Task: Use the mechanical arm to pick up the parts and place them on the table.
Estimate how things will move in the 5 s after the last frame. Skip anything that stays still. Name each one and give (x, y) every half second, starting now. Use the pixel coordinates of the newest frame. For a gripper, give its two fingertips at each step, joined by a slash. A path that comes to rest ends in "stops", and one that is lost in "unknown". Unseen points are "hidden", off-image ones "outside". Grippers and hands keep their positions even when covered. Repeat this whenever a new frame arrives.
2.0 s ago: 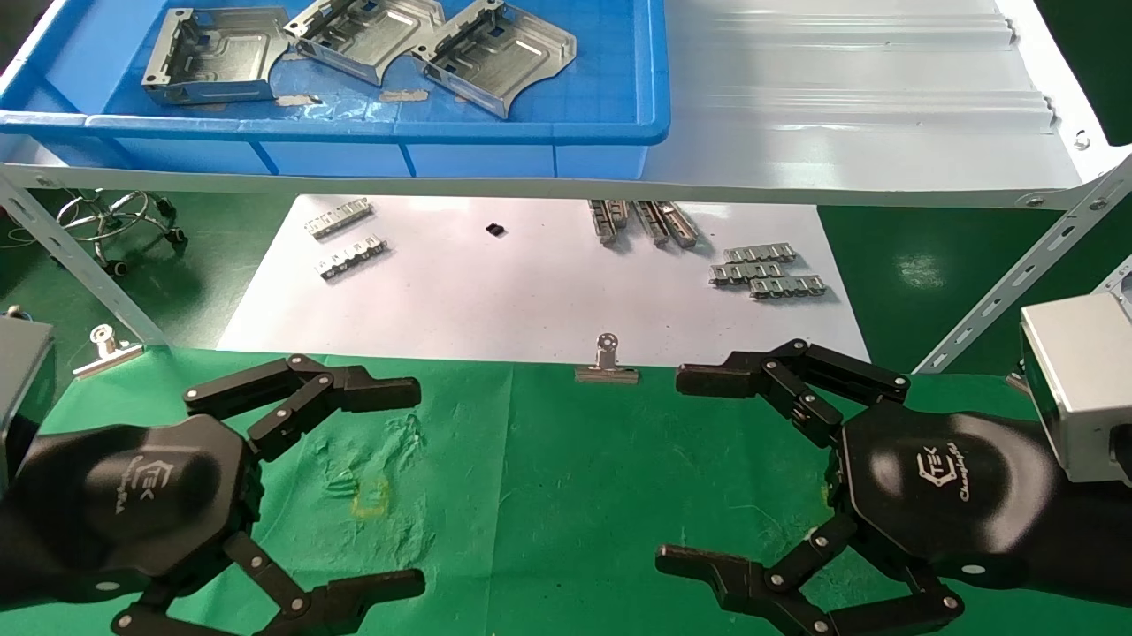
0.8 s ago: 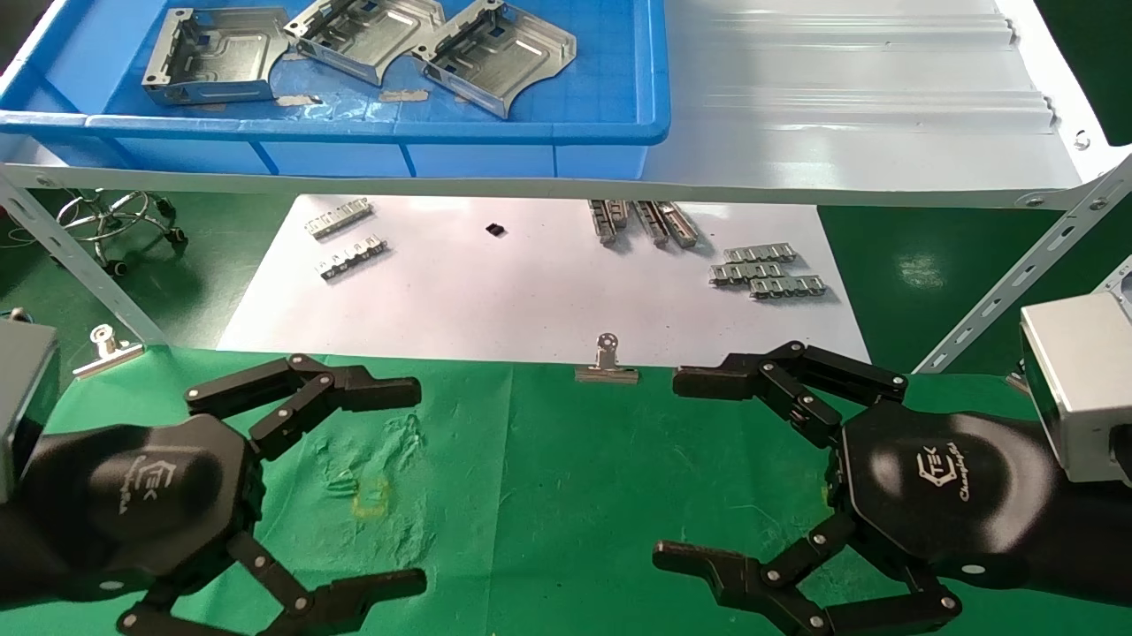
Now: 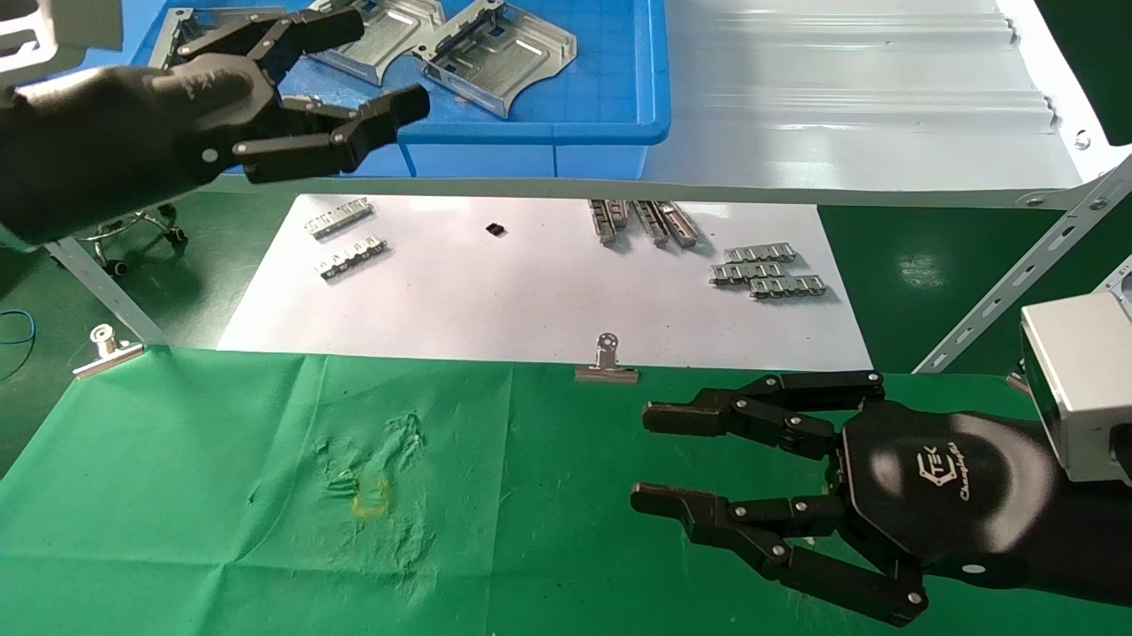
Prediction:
stamped metal bracket: (218, 55) (218, 55) (218, 55) (218, 55) (218, 55) (218, 62) (198, 27) (244, 28) (349, 129) (339, 346) (323, 502)
robot's left gripper: (420, 95)/(363, 23) (335, 5)/outside outside (231, 0)/outside (224, 19)/outside (208, 19)/(177, 10) outside outside (389, 30)/(382, 14) (389, 285)/(387, 269) (383, 460)/(385, 446)
robot's right gripper: (643, 512)/(649, 416) (636, 475)/(638, 447) (636, 465)/(637, 456) stops

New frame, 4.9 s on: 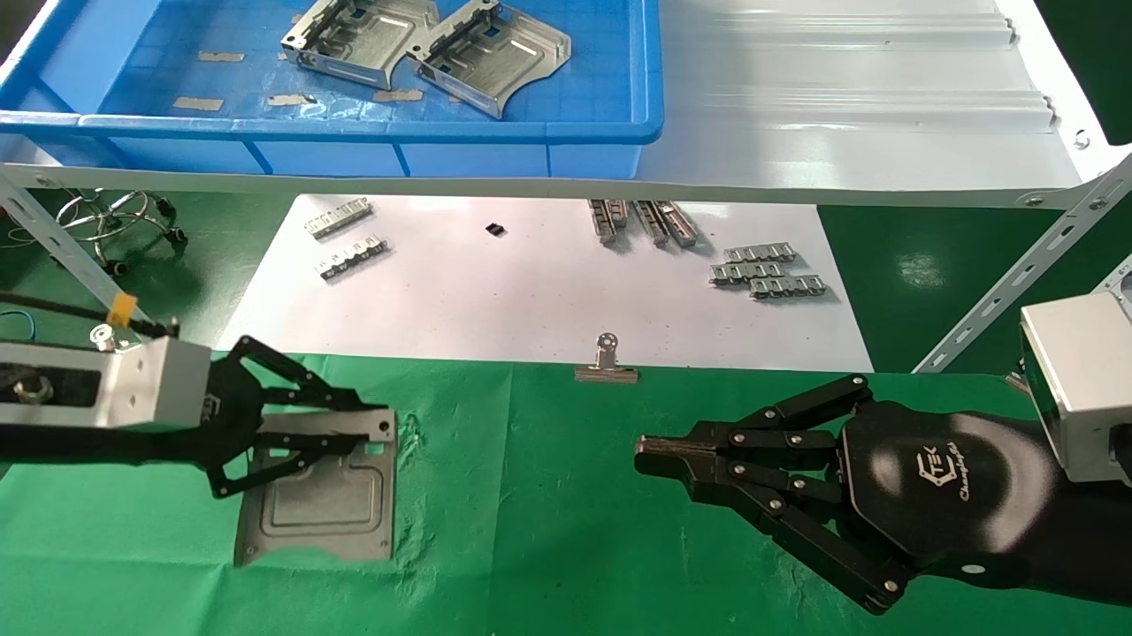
stamped metal bracket: (322, 484) (329, 574) (348, 534) (363, 523) (356, 532) (357, 534) (361, 529) stops
robot's left gripper: (383, 431)/(384, 417) (389, 511)/(392, 497) (401, 489)/(403, 476) (407, 477)/(409, 460) (402, 476)/(408, 435) (405, 478)/(417, 409) (409, 478)/(424, 401) (408, 482)/(423, 404) (415, 479)/(425, 395) (450, 436)/(443, 342) (460, 442)/(448, 342)

